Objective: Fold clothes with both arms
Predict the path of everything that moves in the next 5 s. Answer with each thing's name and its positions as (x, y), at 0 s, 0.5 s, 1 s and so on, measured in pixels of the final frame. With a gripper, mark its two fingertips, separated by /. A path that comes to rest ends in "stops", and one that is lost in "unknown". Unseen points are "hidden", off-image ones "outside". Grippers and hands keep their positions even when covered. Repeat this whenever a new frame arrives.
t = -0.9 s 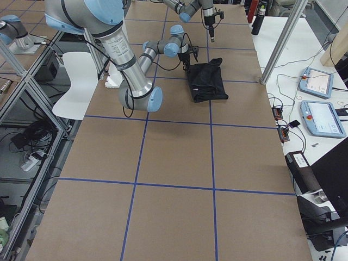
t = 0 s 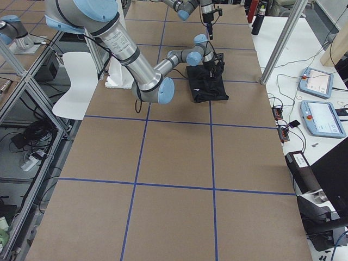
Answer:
black folded shirt: (208, 82) (217, 86) stops
robot's left gripper: (211, 37)/(211, 41) (208, 36)/(208, 39) (208, 36)/(208, 39) (208, 35)/(208, 38) (206, 33)/(206, 36) (206, 33)/(206, 36) (206, 32)/(206, 35) (211, 22)/(210, 27) (213, 2)/(209, 9) outside outside
robot's right gripper: (216, 82)/(216, 82) (230, 84)/(230, 84) (226, 83)/(226, 85) (226, 87)/(227, 90) (239, 82)/(239, 82) (239, 84)/(240, 86) (229, 84)/(230, 92) (227, 92)/(228, 103) (217, 110)/(220, 123) (196, 133)/(199, 148) (179, 152)/(181, 169)

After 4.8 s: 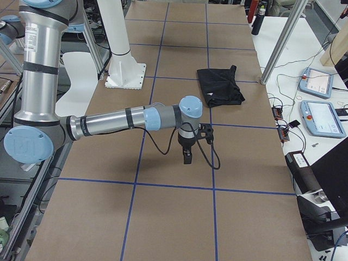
robot's right gripper: (184, 146)/(187, 162) (177, 154)/(178, 171) (174, 158)/(175, 175) (173, 159)/(173, 177) (171, 161)/(171, 179) (170, 161)/(170, 179) (173, 159)/(174, 177) stops

